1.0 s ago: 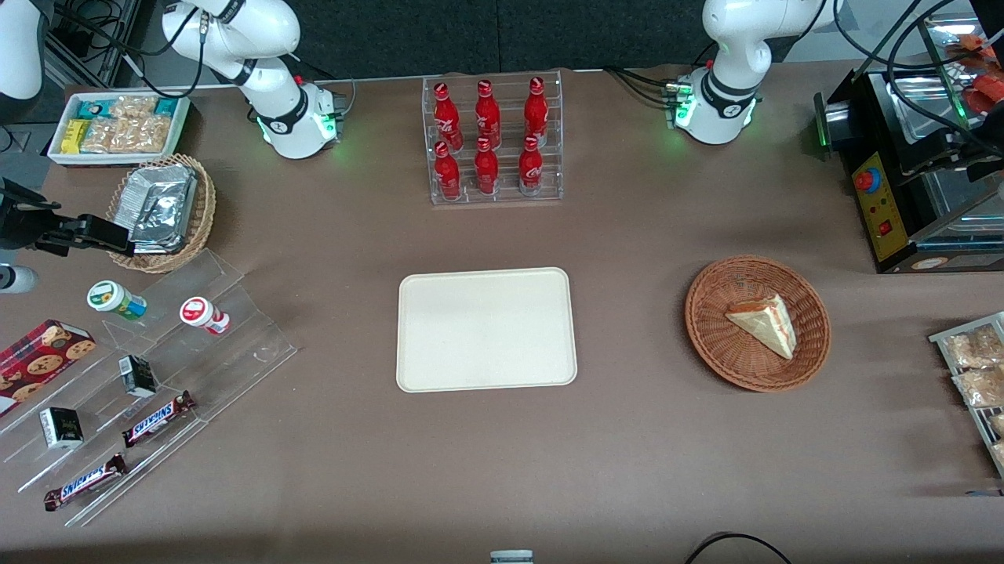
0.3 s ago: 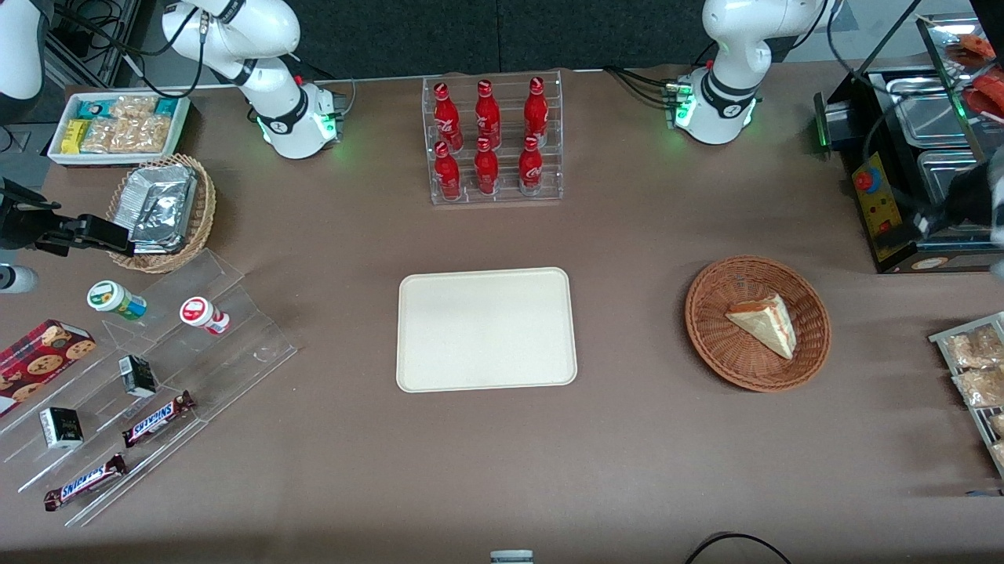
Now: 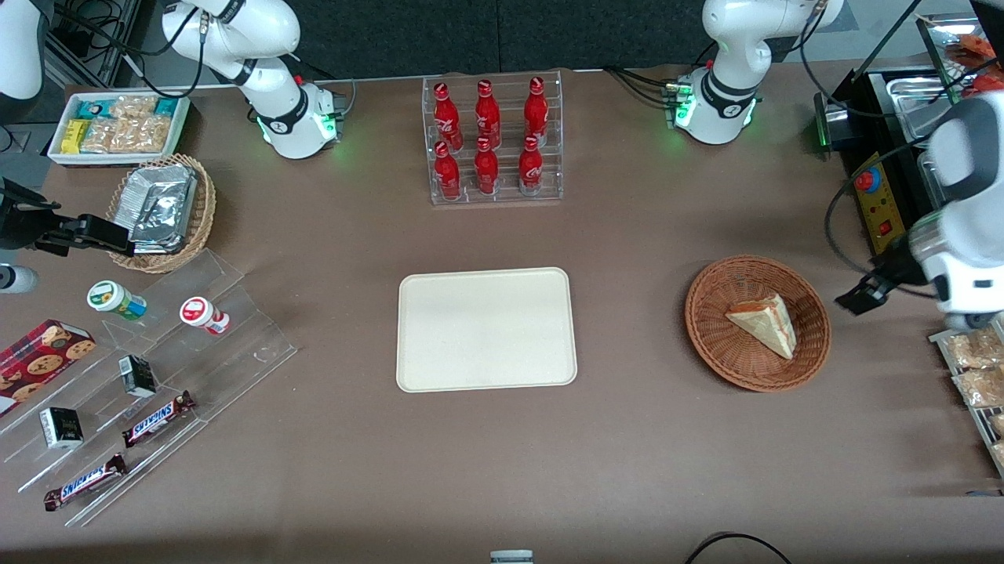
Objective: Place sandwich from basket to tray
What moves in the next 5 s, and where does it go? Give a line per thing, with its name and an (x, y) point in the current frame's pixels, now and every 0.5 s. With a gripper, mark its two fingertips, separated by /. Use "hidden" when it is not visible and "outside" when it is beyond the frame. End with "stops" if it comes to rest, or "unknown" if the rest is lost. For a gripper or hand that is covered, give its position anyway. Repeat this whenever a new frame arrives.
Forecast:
triangular sandwich: (766, 324) (766, 324) (766, 324) (764, 326) (743, 320) (702, 306) (593, 311) (540, 327) (519, 326) (507, 318) (505, 318)
gripper: (844, 299)/(877, 262) (791, 327)/(809, 291) (768, 326)/(783, 292) (762, 328)/(774, 298) (765, 315)/(771, 304) (699, 290)/(704, 285) (575, 287)/(581, 283) (525, 306)/(530, 302) (509, 305)/(516, 303) (504, 295)/(510, 294) (500, 301)/(507, 300)

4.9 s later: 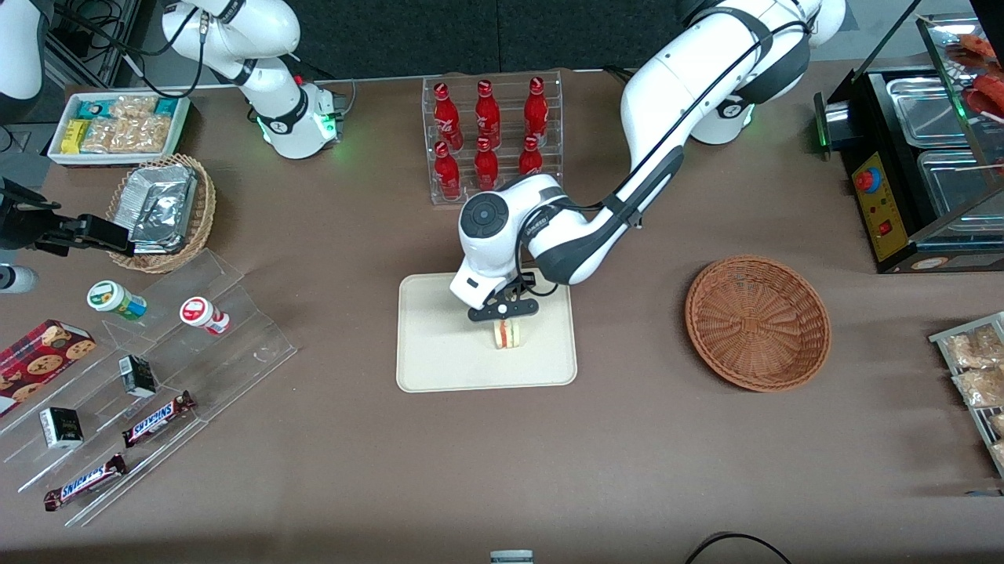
gripper: (501, 300)/(507, 299) (491, 306)/(515, 302) (498, 330)/(542, 317) (544, 340)/(589, 319) (663, 312)/(713, 283) (806, 258)/(866, 235) (862, 240)/(925, 220) (893, 230)/(958, 212) (888, 219)/(954, 205) (874, 216)/(939, 204) (901, 197)/(964, 183)

